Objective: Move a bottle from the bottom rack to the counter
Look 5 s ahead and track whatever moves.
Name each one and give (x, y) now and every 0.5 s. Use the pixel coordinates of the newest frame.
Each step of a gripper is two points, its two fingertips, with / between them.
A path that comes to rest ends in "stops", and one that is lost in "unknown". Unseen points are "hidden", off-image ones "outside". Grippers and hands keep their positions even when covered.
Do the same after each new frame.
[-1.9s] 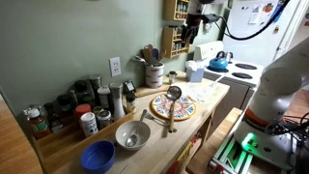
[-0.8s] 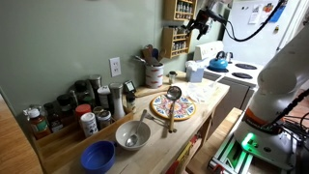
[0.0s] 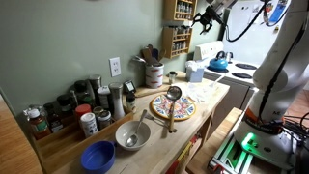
gripper: (200, 34)/(192, 27) (199, 34)/(191, 27) (196, 36)/(188, 29) (193, 37)/(186, 30) (196, 37)/(188, 31) (197, 35)/(191, 27) (193, 34)/(189, 26) (193, 34)/(188, 26) (192, 34)/(188, 26) (195, 34)/(190, 26) (200, 35)/(194, 28)

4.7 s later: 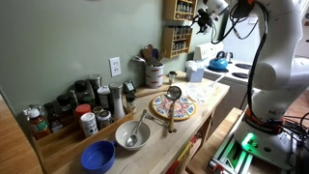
gripper: (197, 34)/(191, 27) (201, 36)/(194, 30) (204, 34)/(197, 28) (205, 30)/(198, 24) (204, 25)/(198, 20) (203, 23)/(197, 18) (198, 23)/(193, 19) (196, 23)/(192, 23) (194, 23)/(191, 24) (192, 25)/(189, 26) (191, 26)/(189, 27)

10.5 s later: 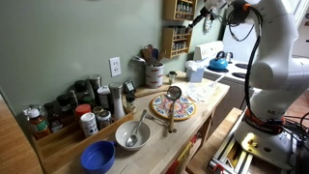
gripper: (193, 26)/(191, 27) (195, 23)/(192, 25) (196, 23)/(193, 25) (199, 21)/(195, 23) (197, 20)/(193, 22) (195, 22)/(190, 24) (193, 24)/(189, 26) (193, 25)/(188, 27) (192, 25)/(187, 28) stops

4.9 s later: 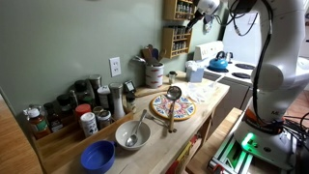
spice bottle with black cap: (187, 31) (187, 31) (187, 32) (190, 32) (193, 32) (195, 33) (195, 35) (189, 44) (186, 52) (184, 60) (182, 68)
gripper: (190, 27)/(187, 29) (191, 26)/(188, 28) (194, 24)/(192, 26) (196, 24)/(194, 25) (197, 26)/(195, 27) (197, 29)/(196, 30) (197, 31)/(196, 32) (190, 38)/(190, 39) (189, 50)/(189, 52) (185, 57)/(185, 59) (183, 63)/(183, 66)

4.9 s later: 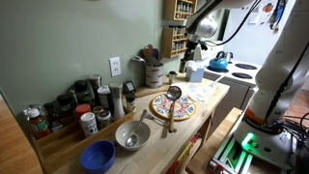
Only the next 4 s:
spice bottle with black cap: (182, 66) (182, 71) (182, 75) (182, 76) stops
gripper: (183, 62)/(183, 64) (183, 68)/(182, 70) (183, 71)/(182, 74) (182, 72)/(181, 74) (181, 72)/(180, 75) (182, 74)/(180, 76) (181, 72)/(180, 75) (183, 66)/(182, 71) (187, 61)/(188, 62)

